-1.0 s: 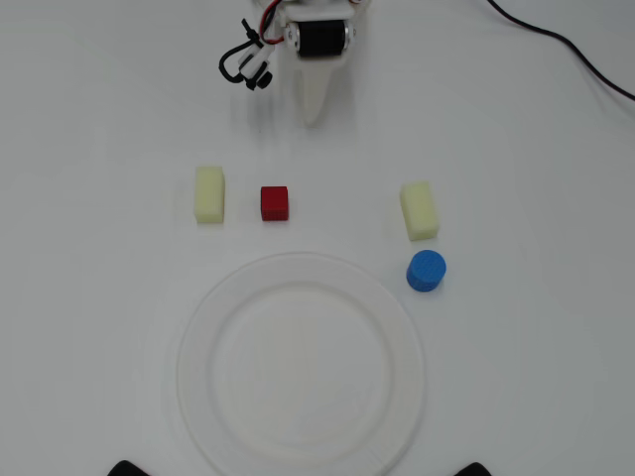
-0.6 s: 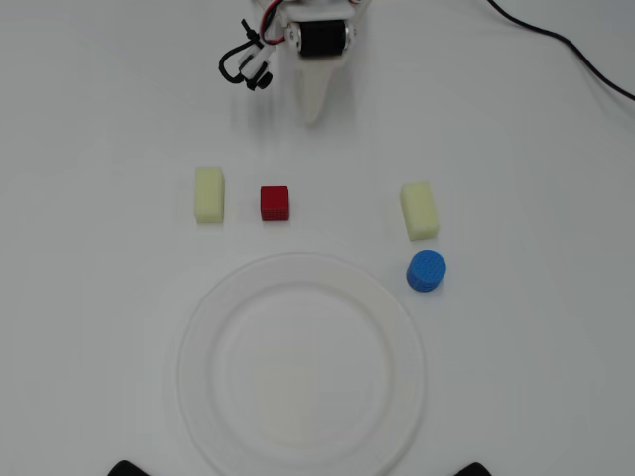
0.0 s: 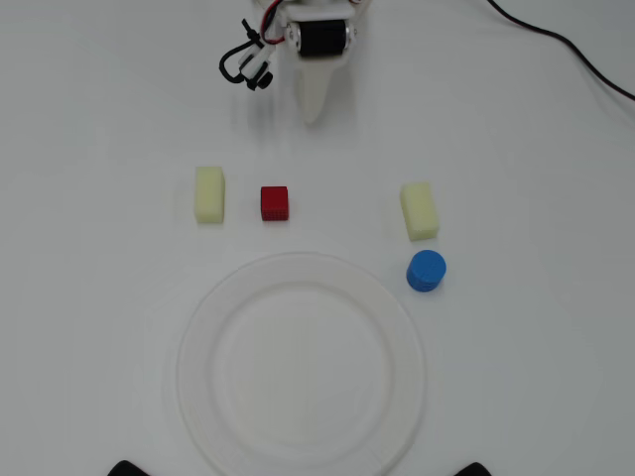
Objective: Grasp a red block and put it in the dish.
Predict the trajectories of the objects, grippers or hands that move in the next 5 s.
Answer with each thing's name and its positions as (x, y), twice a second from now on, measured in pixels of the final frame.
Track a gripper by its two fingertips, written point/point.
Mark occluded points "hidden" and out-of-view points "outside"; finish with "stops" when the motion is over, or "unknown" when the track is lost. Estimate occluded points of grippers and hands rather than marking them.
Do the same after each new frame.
red cube: (275, 203) (275, 203) (275, 203) (276, 201) (276, 199) (271, 207) (257, 230) (282, 337) (319, 338) (339, 350) (339, 350)
white robot gripper: (311, 123)/(309, 114) (307, 114)/(306, 104) (304, 206)/(299, 165) (288, 212)/(289, 176) (273, 218)/(280, 188) (259, 231)/(270, 204) (245, 255)/(257, 226) (271, 362)/(281, 332) (311, 364)/(314, 332) (320, 378)/(319, 331) (301, 301)/(291, 252)

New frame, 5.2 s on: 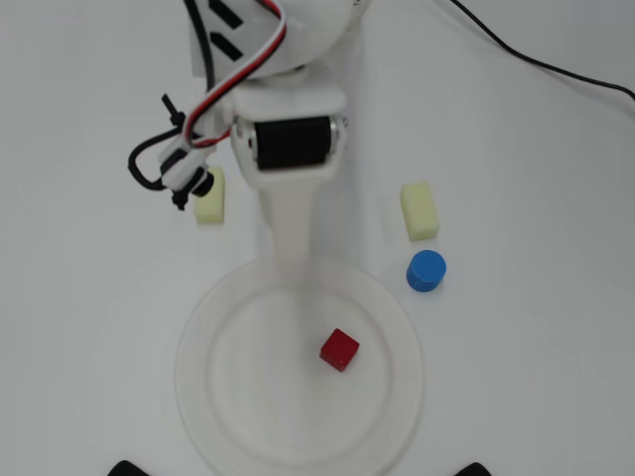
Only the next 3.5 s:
white robot gripper: (293, 270)/(280, 220) (327, 142)/(309, 96) (330, 132)/(310, 98) (323, 134)/(309, 113) (315, 125)/(311, 115) stops

